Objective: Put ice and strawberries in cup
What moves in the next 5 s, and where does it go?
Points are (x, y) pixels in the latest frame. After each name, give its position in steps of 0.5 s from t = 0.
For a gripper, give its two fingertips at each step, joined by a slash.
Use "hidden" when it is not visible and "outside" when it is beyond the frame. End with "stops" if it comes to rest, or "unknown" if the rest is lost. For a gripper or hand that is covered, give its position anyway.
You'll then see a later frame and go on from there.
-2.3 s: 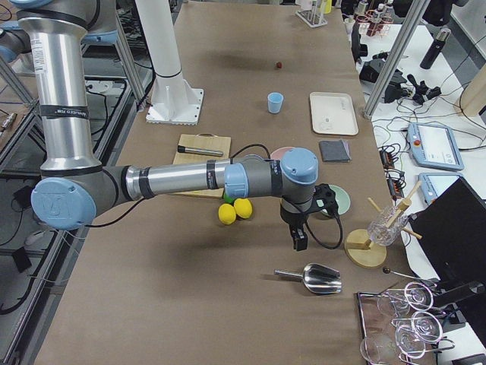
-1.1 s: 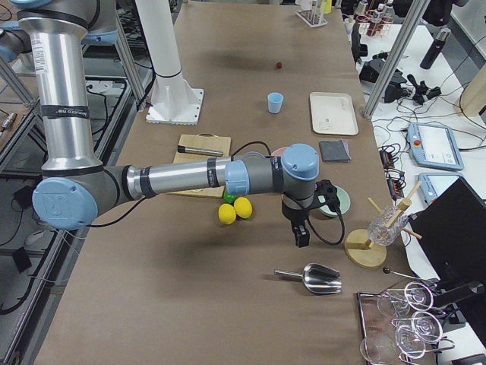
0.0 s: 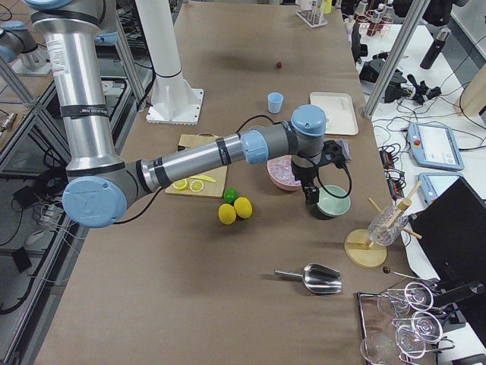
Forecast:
clear ice cube: (289, 179) (289, 179) (289, 179) (289, 179) (289, 179) (289, 179) (289, 179) (289, 179) (289, 179) (290, 173) (296, 155)
black robot gripper: (309, 205)/(307, 202) (304, 187)/(302, 185) (299, 170)/(297, 168) (296, 171)/(294, 168) (294, 175)/(292, 172) (291, 179)/(290, 176) (291, 181)/(289, 178) (291, 181)/(289, 178) (290, 180)/(288, 177) (291, 173)/(290, 171) (297, 156)/(296, 154)

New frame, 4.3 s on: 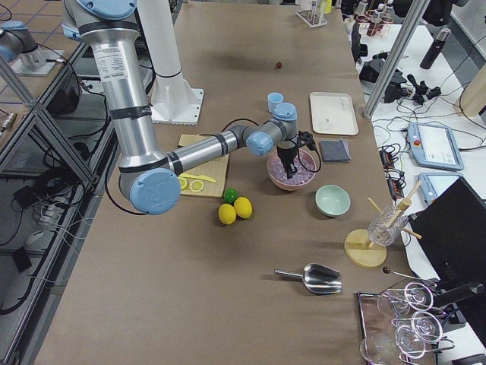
clear ice cube: (289, 179) (294, 161) (299, 143) (301, 122) (292, 99) (284, 98) (276, 97) hidden hidden hidden hidden
black robot gripper: (289, 179)/(288, 176) (295, 161)/(294, 159) (302, 144)/(300, 142) (303, 123)/(302, 121) (294, 100)/(293, 98) (286, 99)/(285, 97) (278, 98)/(276, 96) (276, 100)/(275, 97) (295, 109)/(293, 106) (314, 120)/(312, 117) (314, 141)/(312, 137)

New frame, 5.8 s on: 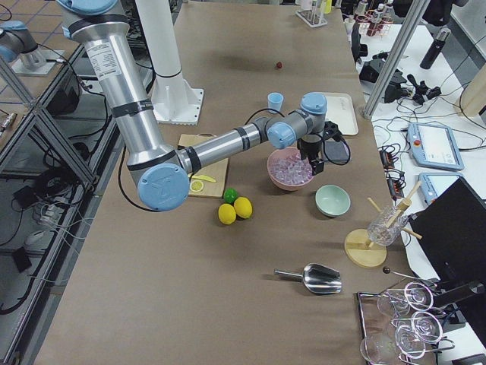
clear ice cube: (288, 172) (288, 172) (288, 172) (288, 172) (288, 172) (288, 172) (288, 172) (288, 172) (289, 162) (292, 138) (295, 113)
black robot gripper: (314, 175)/(312, 171) (305, 174)/(303, 170) (297, 173)/(294, 170) (295, 174)/(293, 170) (294, 174)/(291, 170) (292, 173)/(290, 170) (290, 173)/(289, 170) (289, 172)/(287, 170) (290, 162)/(288, 160) (293, 138)/(291, 135) (295, 113)/(294, 111)

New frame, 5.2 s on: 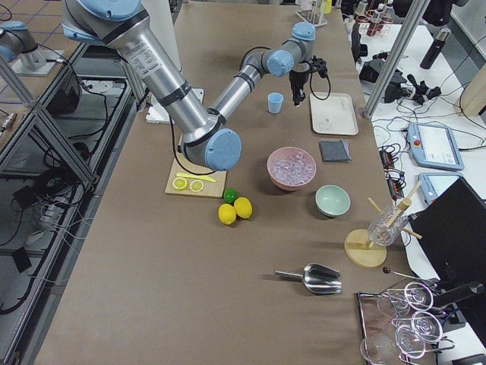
clear ice cube: (296, 106) (287, 101) (279, 97) hidden hidden hidden hidden hidden hidden hidden hidden
black robot gripper: (296, 106)/(295, 103) (288, 101)/(286, 99) (279, 96)/(278, 94) (276, 95)/(275, 92) (277, 96)/(276, 93) (278, 97)/(277, 94) (286, 116)/(285, 113) (295, 138)/(293, 135) (294, 158)/(291, 155) (287, 172)/(285, 169) (284, 175)/(282, 172)

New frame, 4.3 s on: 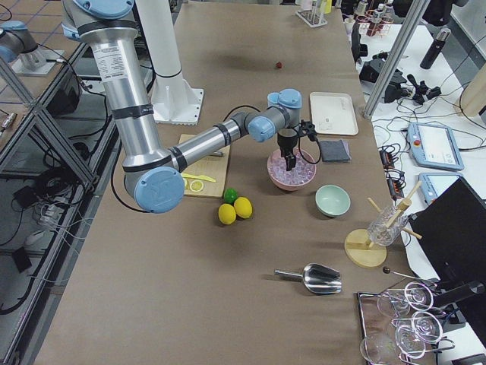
clear ice cube: (279, 175) (279, 175) (279, 175) (279, 175) (279, 175) (279, 175) (279, 175) (279, 175) (279, 175) (280, 174) (287, 160)

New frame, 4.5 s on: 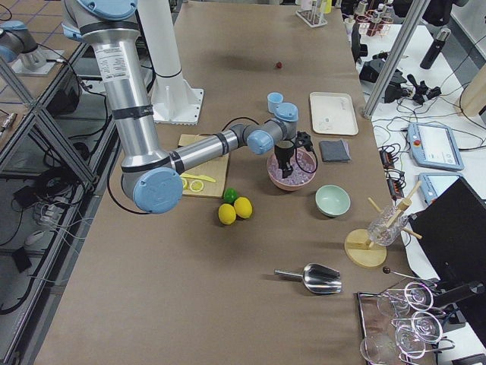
clear ice cube: (279, 175) (286, 160) (293, 145) (289, 122) (282, 96) (277, 82) (274, 89) (272, 95) stops
black robot gripper: (284, 179)/(283, 176) (291, 164)/(290, 162) (299, 149)/(297, 147) (294, 125)/(292, 123) (286, 100)/(285, 97) (281, 86)/(279, 84) (279, 92)/(277, 90) (276, 98)/(275, 96) stops

